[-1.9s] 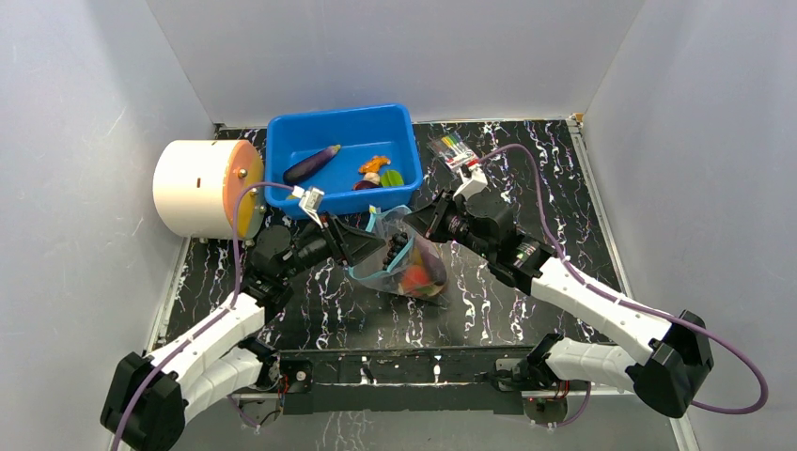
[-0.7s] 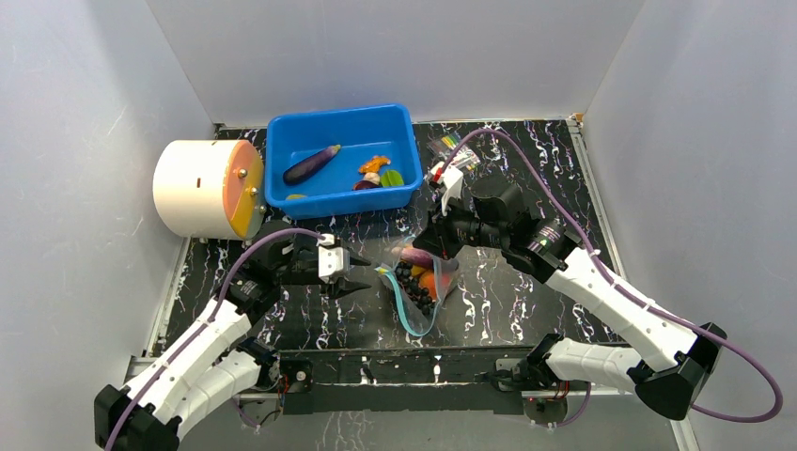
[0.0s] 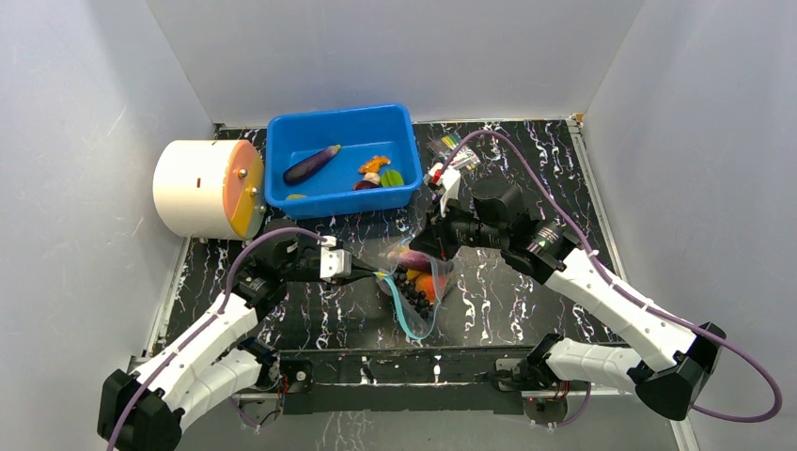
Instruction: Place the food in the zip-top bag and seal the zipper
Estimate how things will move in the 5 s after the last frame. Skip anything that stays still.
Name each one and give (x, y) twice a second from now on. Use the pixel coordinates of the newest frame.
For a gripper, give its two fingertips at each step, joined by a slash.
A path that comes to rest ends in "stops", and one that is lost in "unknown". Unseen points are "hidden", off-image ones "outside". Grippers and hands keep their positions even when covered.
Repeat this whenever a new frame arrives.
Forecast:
clear zip-top bag with toy food: (415, 283) (413, 281) (413, 278) (413, 277) (415, 274) (417, 269) stops
robot's left gripper: (379, 274)/(379, 275) (377, 273)/(377, 273) (380, 268)/(380, 283) (382, 269)/(382, 272) (381, 268)/(381, 268) (380, 260)/(380, 260) (382, 251)/(382, 251) (383, 251)/(383, 251) (381, 255)/(381, 255) stops
robot's right gripper: (409, 244)/(409, 244) (410, 239)/(410, 239) (411, 237)/(411, 237) (410, 237)/(410, 237) (410, 236)/(414, 232) (412, 234)/(420, 225) (390, 250)/(394, 238) (380, 262)/(382, 250) (381, 254)/(382, 249) (381, 259)/(382, 252) (380, 260)/(380, 259)

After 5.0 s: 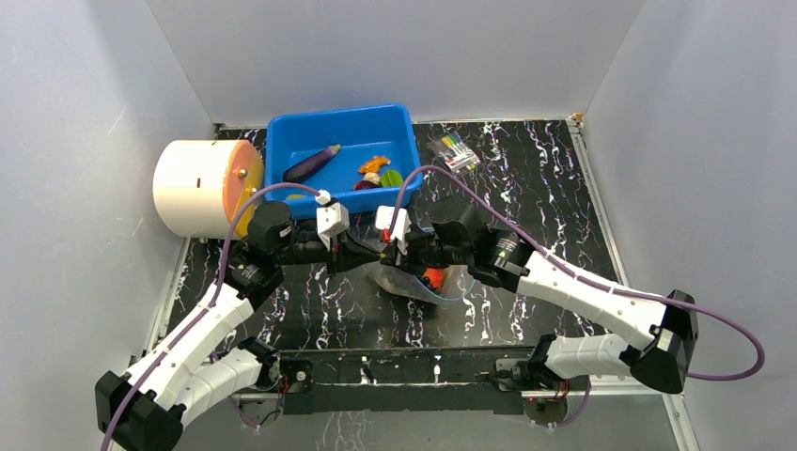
clear zip-top bag with toy food: (417, 265) (416, 269) (423, 272) (421, 273) (415, 275) (411, 276) (407, 277) stops
robot's left gripper: (381, 258)/(381, 258) (380, 262)/(380, 262) (377, 264)/(378, 270) (385, 259)/(385, 280) (388, 269)/(388, 269) (384, 271)/(384, 271) (383, 271)/(383, 271) (381, 266)/(382, 274) (387, 265)/(386, 273) stops
robot's right gripper: (379, 261)/(380, 258) (380, 263)/(380, 262) (394, 265)/(394, 265) (387, 269)/(387, 268) (383, 267)/(383, 266) (387, 264)/(387, 263) (390, 265)/(390, 264) (395, 264)/(395, 263) (389, 272)/(389, 271) stops

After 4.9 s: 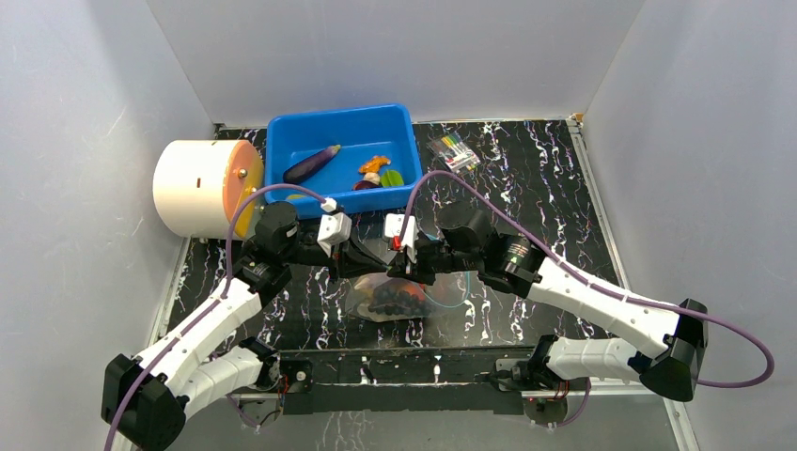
robot's left gripper: (388, 271)/(388, 271) (385, 266)/(385, 266) (382, 260)/(382, 260) (391, 262)/(389, 279) (392, 270)/(392, 270) (387, 263)/(387, 263) (387, 260)/(387, 260) (394, 255)/(393, 271) (393, 268)/(393, 268) (386, 257)/(386, 257) (374, 247)/(374, 247)
robot's right gripper: (386, 272)/(386, 272) (387, 267)/(387, 267) (402, 268)/(402, 267) (395, 270)/(395, 270) (392, 270)/(392, 269) (393, 265)/(393, 264) (404, 262)/(405, 262) (396, 270)/(396, 269) (393, 270)/(393, 269) (394, 261)/(394, 260) (407, 259)/(407, 259)

